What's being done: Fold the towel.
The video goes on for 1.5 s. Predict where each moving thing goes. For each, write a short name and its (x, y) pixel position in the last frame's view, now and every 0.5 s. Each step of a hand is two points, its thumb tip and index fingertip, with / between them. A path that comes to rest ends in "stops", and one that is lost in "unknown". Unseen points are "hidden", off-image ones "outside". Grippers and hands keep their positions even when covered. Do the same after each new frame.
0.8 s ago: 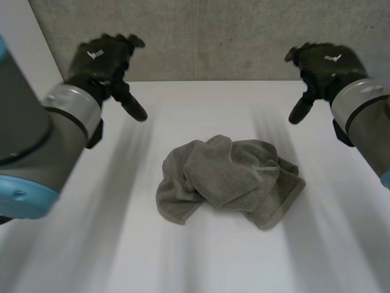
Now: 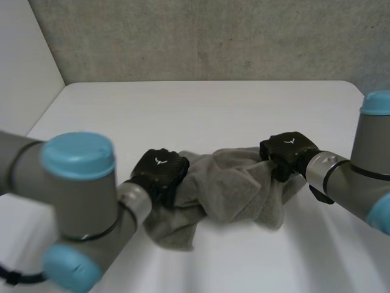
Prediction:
gray towel: (219, 192) (212, 206) (209, 193) (224, 100)
left hand: (171, 201)/(185, 172) (174, 208)/(192, 166) (173, 179)/(191, 134) (162, 45)/(168, 21)
right hand: (274, 174)/(264, 158) (272, 190)/(258, 174) (278, 167)/(264, 151) (311, 26)/(307, 7)

